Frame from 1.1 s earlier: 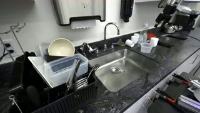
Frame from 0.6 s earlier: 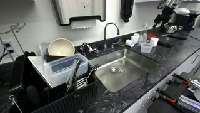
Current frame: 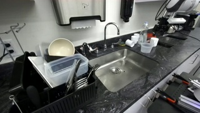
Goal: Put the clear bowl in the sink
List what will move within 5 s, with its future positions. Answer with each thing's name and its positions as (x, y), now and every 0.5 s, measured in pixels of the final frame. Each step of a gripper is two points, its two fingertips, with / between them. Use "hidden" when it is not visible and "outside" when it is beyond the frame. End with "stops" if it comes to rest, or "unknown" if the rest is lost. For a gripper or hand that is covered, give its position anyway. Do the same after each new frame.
clear plastic bowl: (147, 48) (147, 48) (147, 48) (147, 48) (146, 47) (145, 47) (146, 52) (145, 61) (141, 62) (138, 64) (137, 66)
clear plastic bottle: (143, 35) (143, 35) (143, 35) (143, 35) (143, 35) (143, 35) (143, 37) (143, 39) hidden hidden hidden
gripper: (161, 35)/(154, 36) (161, 42)/(154, 43) (158, 43)/(150, 43) (155, 44)/(150, 44) (151, 45)/(150, 45) (150, 43)/(149, 43) (149, 49)/(149, 49) (148, 58)/(148, 58) (145, 61)/(145, 61) (141, 60)/(141, 60) (139, 62)/(139, 62)

